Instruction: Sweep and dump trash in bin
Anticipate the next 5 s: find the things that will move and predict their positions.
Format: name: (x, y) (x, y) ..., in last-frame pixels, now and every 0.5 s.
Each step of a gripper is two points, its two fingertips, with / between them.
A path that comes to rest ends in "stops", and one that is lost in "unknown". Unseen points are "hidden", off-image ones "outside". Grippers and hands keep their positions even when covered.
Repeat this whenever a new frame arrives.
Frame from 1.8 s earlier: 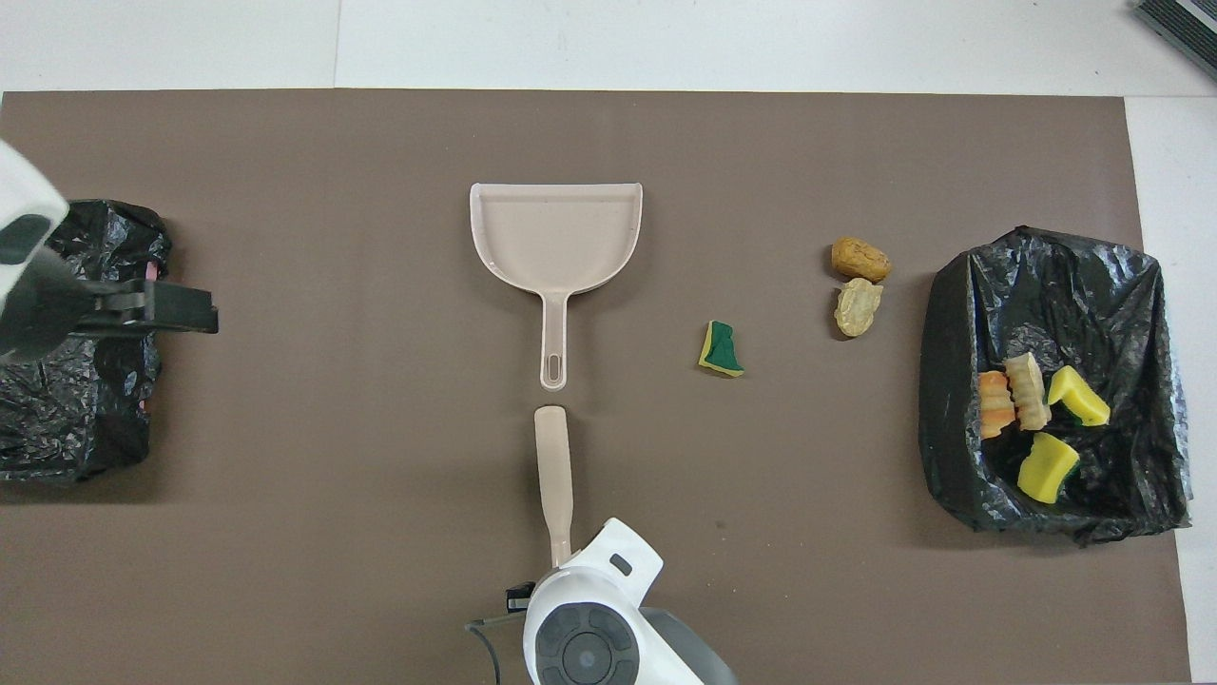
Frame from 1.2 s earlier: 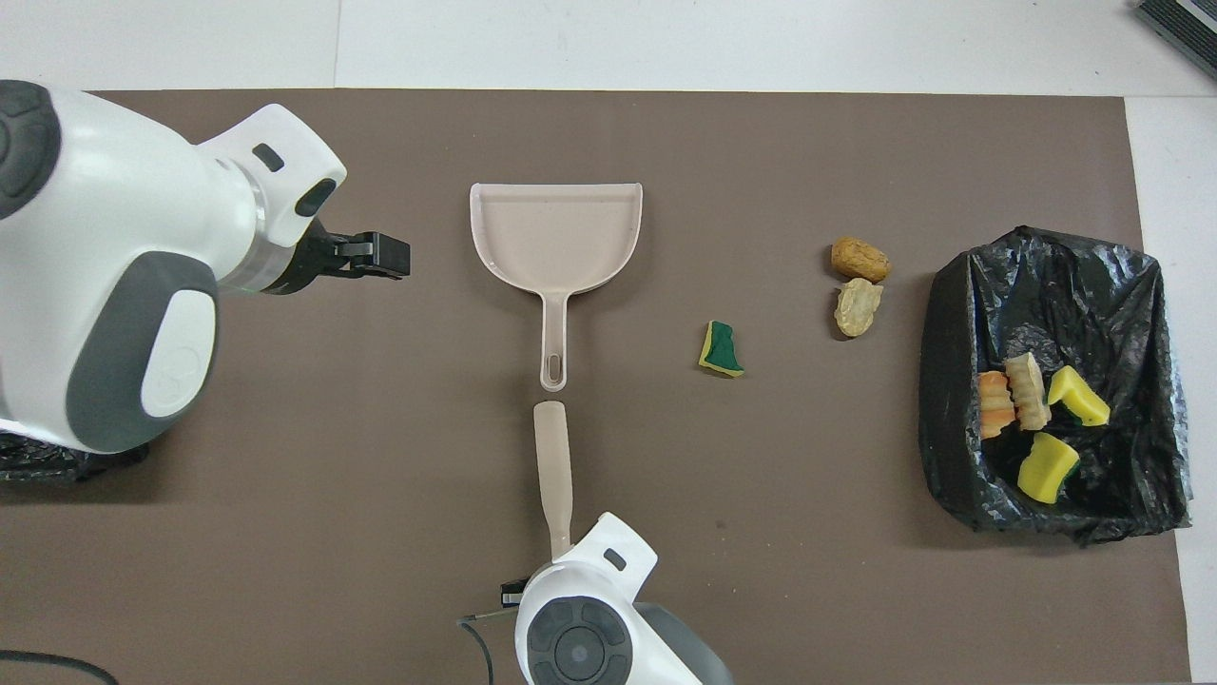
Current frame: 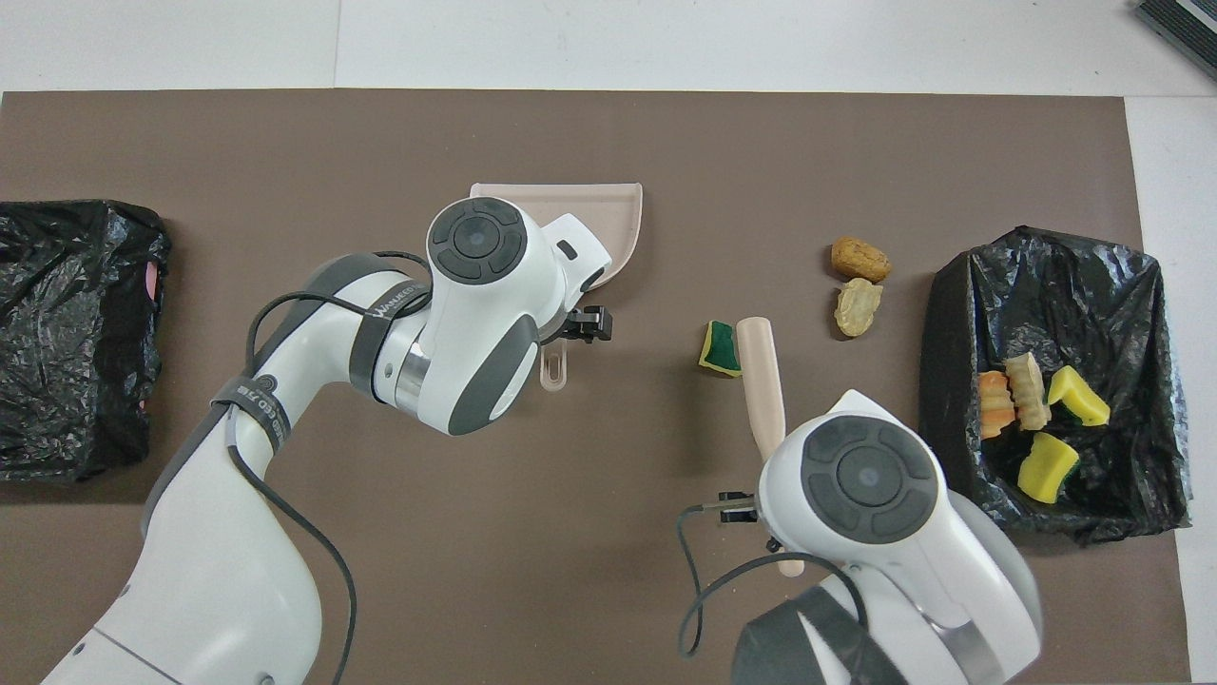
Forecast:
beige dustpan: (555, 253) (555, 253) (546, 249) (545, 244) (456, 262) (412, 301) (411, 340) (434, 379) (440, 380) (427, 368) (392, 332)
beige hand brush: (772, 440) (896, 361) (916, 310) (845, 317) (743, 344) (744, 349) (735, 358) (679, 383) (592, 421) (541, 446) (577, 457)
green and yellow sponge piece: (721, 350) (721, 350) (721, 350) (719, 351) (676, 369) (656, 379) (645, 382) (615, 391) (516, 417) (437, 406) (402, 368)
brown nugget: (860, 259) (860, 259) (858, 259) (799, 271) (700, 299) (673, 312) (661, 313) (630, 316) (550, 337) (436, 330) (378, 299)
pale yellow food piece: (858, 306) (858, 306) (856, 307) (809, 327) (707, 359) (688, 368) (678, 373) (646, 386) (560, 414) (483, 416) (451, 372)
robot's left gripper: (586, 332)/(516, 327) (573, 333)/(529, 331) (548, 326)/(525, 325) (501, 330)/(478, 319) (357, 326)/(343, 305) (302, 339)/(295, 315) (296, 378)/(291, 354) (334, 411)/(331, 387) (341, 413)/(337, 390) (337, 411)/(332, 388) (295, 389)/(286, 367)
robot's right gripper: (791, 506)/(768, 507) (916, 429)/(892, 430) (937, 368)/(915, 371) (870, 377)/(850, 382) (766, 410)/(748, 414) (772, 410)/(753, 414) (771, 416)/(752, 418) (694, 444)/(676, 446) (610, 481)/(591, 483) (532, 507)/(512, 509) (599, 525)/(577, 529)

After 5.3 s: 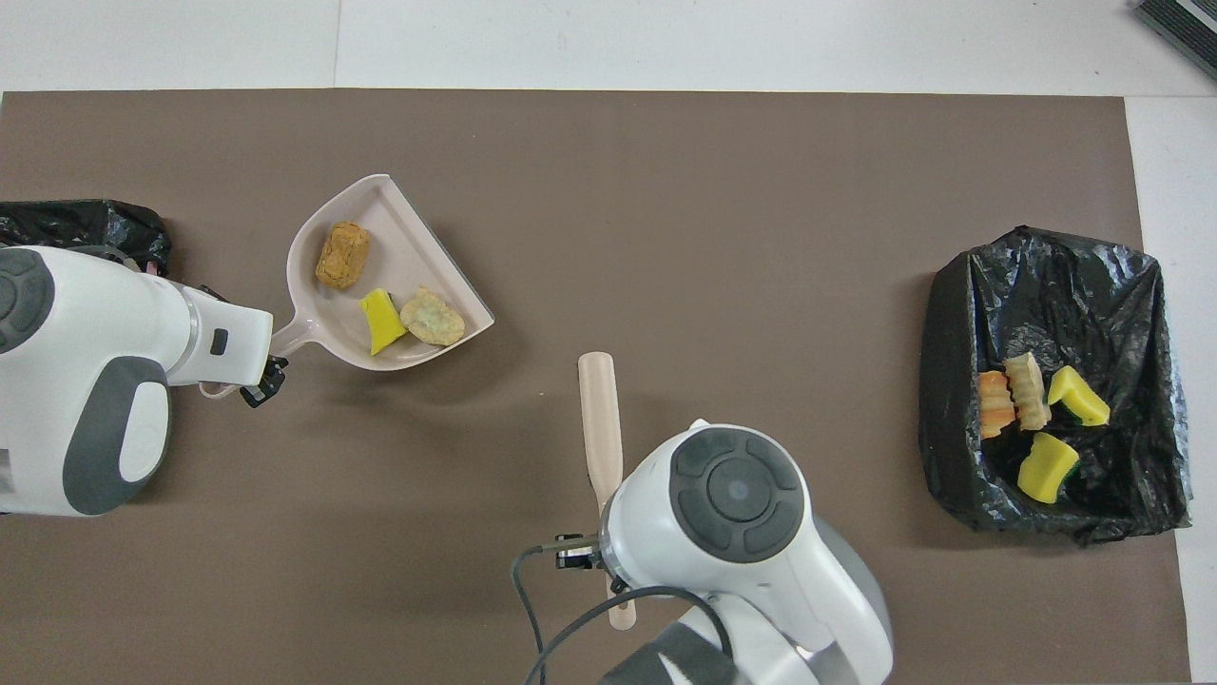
beige dustpan: (369, 287) (280, 271) (111, 275) (9, 318) (7, 360) (4, 392) hidden hidden hidden (15, 320) (125, 260)
beige hand brush: (608, 483) (562, 546) (541, 568) (537, 567) stops
green and yellow sponge piece: (382, 322) (307, 304) (134, 303) (15, 335) hidden hidden hidden hidden (11, 365) hidden hidden
brown nugget: (342, 255) (252, 247) (67, 264) hidden hidden hidden (61, 303) stops
pale yellow food piece: (432, 318) (358, 286) (181, 271) (43, 303) (2, 361) (11, 397) (35, 422) stops
robot's left gripper: (277, 361)/(263, 340) (233, 367)/(213, 350) (25, 392)/outside outside outside outside outside outside outside outside outside
robot's right gripper: (627, 555)/(604, 557) (574, 622)/(551, 622) (550, 635)/(529, 635) (554, 631)/(521, 632) (601, 609)/(518, 613) (705, 526)/(612, 546) (857, 415)/(770, 456) (1029, 359)/(937, 403) (1174, 330)/(1072, 358) (1193, 322)/(1084, 332) (1174, 324)/(1065, 333)

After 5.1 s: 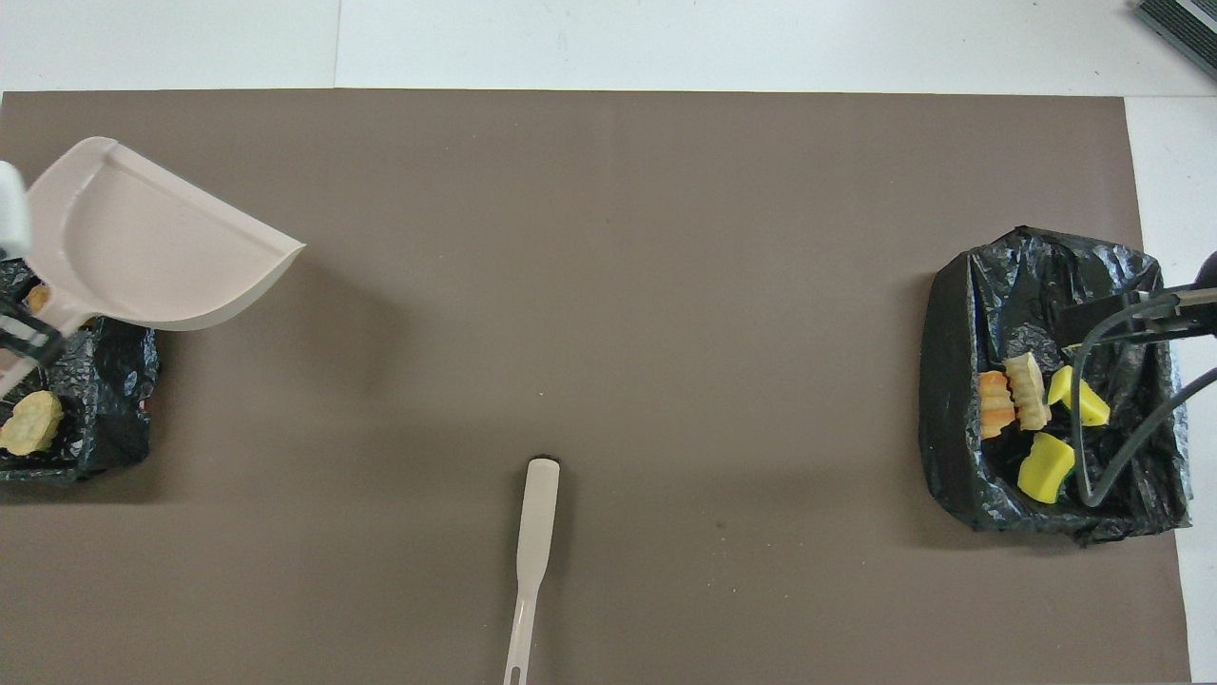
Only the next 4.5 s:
beige dustpan: (141, 251) (385, 222) (515, 222) (586, 260) (597, 280) stops
robot's left gripper: (49, 355)/(18, 340) (353, 333)/(324, 324) (540, 324)/(515, 322) (591, 364)/(568, 363) (611, 381)/(588, 381) (606, 368)/(558, 369) (526, 311)/(451, 326) (355, 317)/(273, 335) (197, 333)/(112, 349) (100, 322)/outside

